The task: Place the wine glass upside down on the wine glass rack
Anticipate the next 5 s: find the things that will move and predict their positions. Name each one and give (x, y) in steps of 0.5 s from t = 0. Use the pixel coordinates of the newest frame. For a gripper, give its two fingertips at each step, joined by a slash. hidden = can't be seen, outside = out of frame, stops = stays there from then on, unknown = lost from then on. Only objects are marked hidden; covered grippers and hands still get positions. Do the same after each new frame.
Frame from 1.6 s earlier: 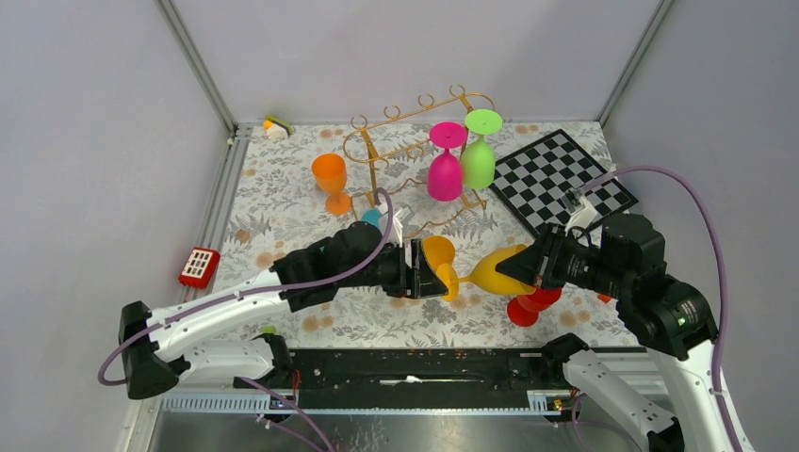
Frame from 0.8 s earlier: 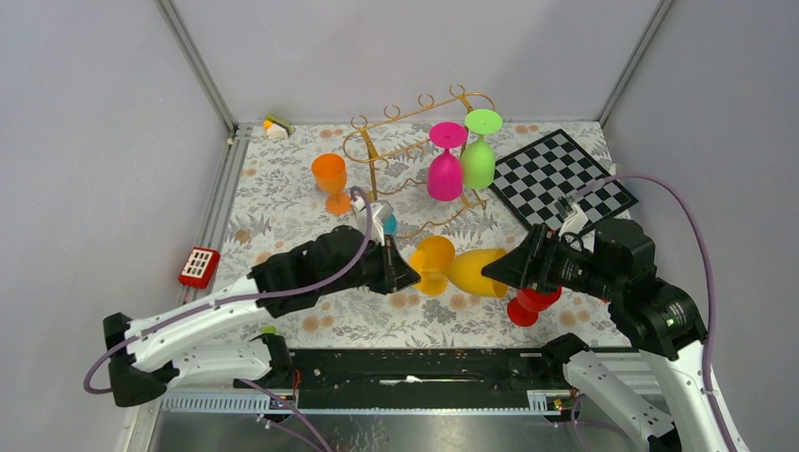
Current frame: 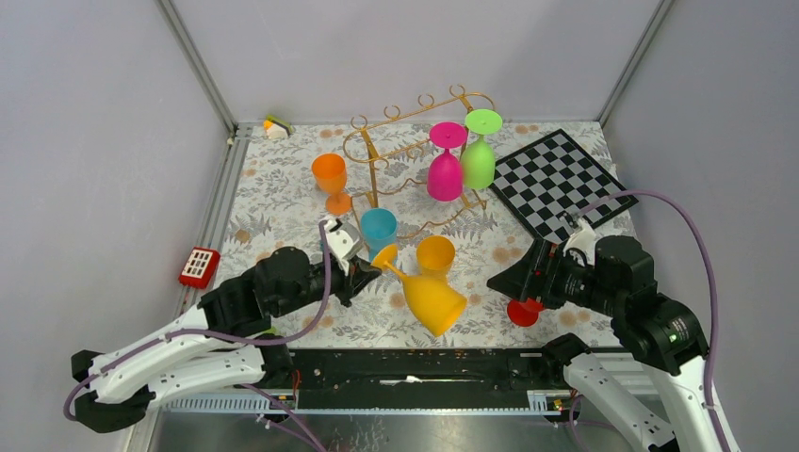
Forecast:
yellow wine glass: (424, 295) (418, 318) (414, 336) (423, 330) (436, 326) (440, 322) (441, 318) (442, 318) (446, 318) (460, 313) (471, 309)
robot's left gripper: (381, 270)/(381, 270) (390, 281)/(390, 282) (402, 290)/(402, 290) (419, 297)/(419, 298) (431, 300)/(431, 300) (434, 296)/(434, 296) (434, 295)/(434, 295) (441, 276)/(430, 309) (428, 274)/(425, 311) (405, 278)/(418, 320) (394, 268)/(421, 302)
robot's right gripper: (488, 281)/(513, 286) (480, 280)/(502, 288) (468, 279)/(484, 293) (461, 279)/(470, 296) (458, 280)/(461, 294) (451, 291)/(452, 297) (445, 294)/(445, 294) (445, 295)/(445, 295) (448, 300)/(448, 300) (460, 292)/(460, 292) (469, 294)/(469, 294)

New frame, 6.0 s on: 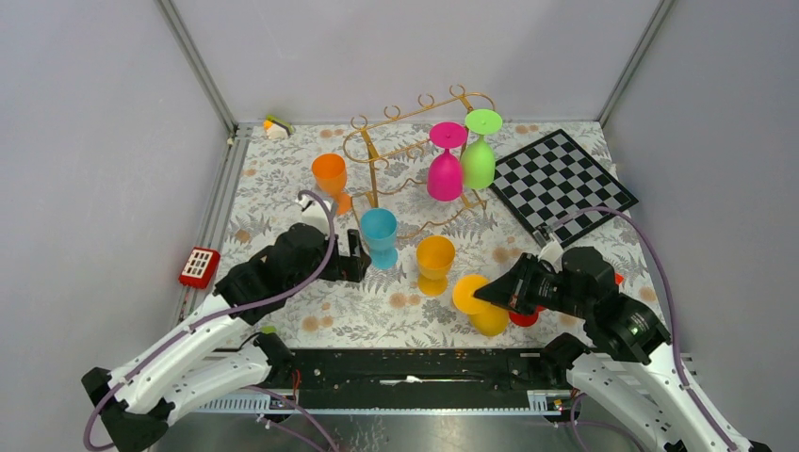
yellow wine glass: (482, 307) (498, 313) (499, 310) (497, 304) (473, 282) (452, 256) (444, 235) (434, 209) (423, 189) (420, 183) (416, 182)
robot's left gripper: (333, 253)/(369, 258) (299, 248)/(334, 242) (285, 255)/(321, 248) (278, 249)/(314, 242) stops
robot's right gripper: (476, 293)/(476, 293) (484, 299)/(484, 299) (493, 299)/(493, 299) (485, 293)/(485, 293) (465, 271)/(465, 271) (448, 240)/(448, 240) (443, 218)/(443, 218) (436, 189)/(436, 189) (427, 163)/(427, 163) (425, 158)/(425, 158) (420, 156)/(420, 156)

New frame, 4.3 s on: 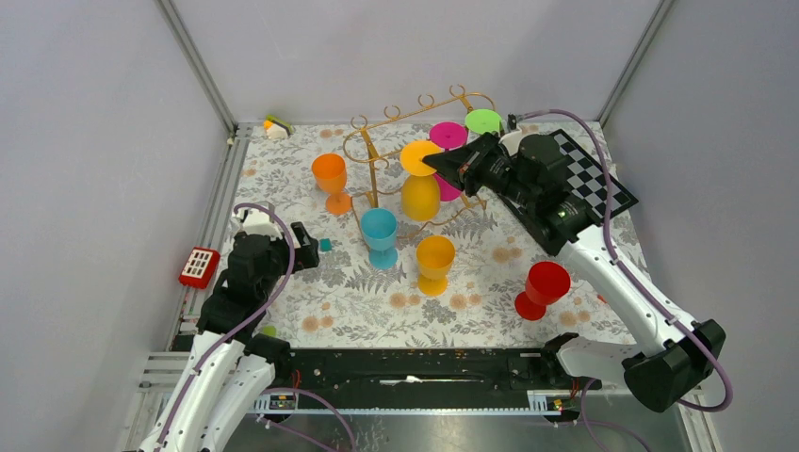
robot's right gripper: (426, 158)/(426, 158) (421, 156)/(421, 156) (421, 154)/(421, 154) (419, 155)/(419, 155) (421, 151)/(421, 151) (422, 149)/(422, 149) (426, 144)/(427, 151) (424, 139)/(432, 166) (437, 152)/(447, 181) (472, 198)/(496, 217) (506, 250)/(543, 258)

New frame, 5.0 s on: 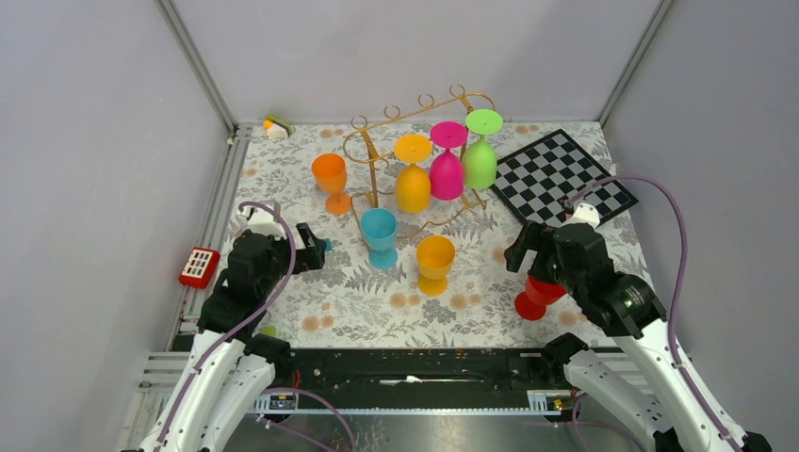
blue wine glass: (380, 236) (380, 236) (380, 236) (380, 236) (381, 238) (378, 239) (367, 239) (375, 239) (384, 240) (402, 242) (411, 243)
robot's left gripper: (289, 246)/(324, 242) (307, 248)/(338, 249) (351, 237)/(370, 253) (374, 234)/(392, 252) (385, 238)/(397, 251) (386, 245)/(386, 245) (368, 245)/(369, 246) (343, 242)/(343, 242) (370, 239)/(371, 239) (392, 239)/(393, 239) (398, 239)/(398, 239)
robot's right gripper: (507, 251)/(544, 259) (505, 263)/(543, 268) (498, 269)/(535, 274) (494, 274)/(530, 279) (493, 280)/(529, 285) (493, 277)/(528, 282) (492, 275)/(526, 280) (485, 271)/(516, 278) (465, 254)/(487, 263) (448, 250)/(461, 259) (443, 261)/(445, 262)

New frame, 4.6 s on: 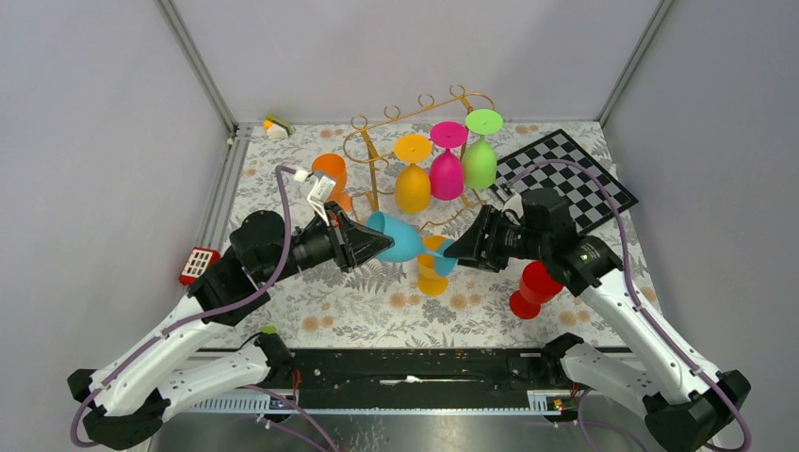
blue wine glass: (407, 242) (413, 244) (419, 246) (436, 246) (455, 247) (475, 247) (474, 239) (456, 236) (432, 257) (414, 275) (397, 279)
robot's left gripper: (393, 239)/(394, 239) (399, 239)/(399, 240) (379, 231)/(399, 252) (367, 235)/(391, 253) (349, 240)/(379, 249) (340, 251)/(371, 250) (339, 260)/(369, 255) (325, 257)/(357, 254) (312, 253)/(346, 250) (323, 258)/(354, 250) (345, 259)/(365, 250)
robot's right gripper: (445, 252)/(456, 259) (444, 263)/(444, 263) (455, 263)/(455, 263) (468, 263)/(468, 263) (497, 246)/(497, 246) (523, 238)/(523, 238) (523, 220)/(523, 220) (504, 192)/(504, 192) (459, 210)/(459, 210) (435, 240)/(435, 240) (410, 257)/(410, 257)

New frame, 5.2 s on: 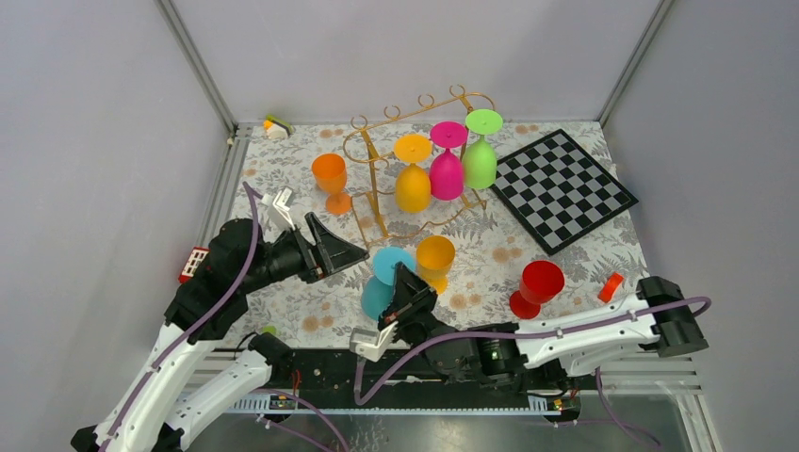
blue wine glass: (386, 283) (385, 282) (381, 281) (370, 273) (359, 269) (346, 269) (343, 270) (349, 270) (362, 267) (371, 259) (376, 248)
robot's left gripper: (353, 260)/(368, 251) (365, 264)/(373, 259) (378, 270)/(379, 269) (373, 268)/(373, 268) (355, 264)/(356, 264) (346, 263)/(347, 263) (347, 268)/(347, 267) (353, 266)/(354, 266) (363, 260)/(363, 259) (371, 253)/(371, 253) (373, 240)/(374, 239)
robot's right gripper: (397, 264)/(397, 264) (393, 265)/(393, 265) (391, 267)/(391, 267) (390, 278)/(391, 260) (391, 288)/(395, 260) (401, 290)/(418, 250) (415, 281)/(444, 245) (443, 274)/(472, 253) (451, 272)/(477, 264) (455, 270)/(479, 268) (460, 276)/(485, 276)

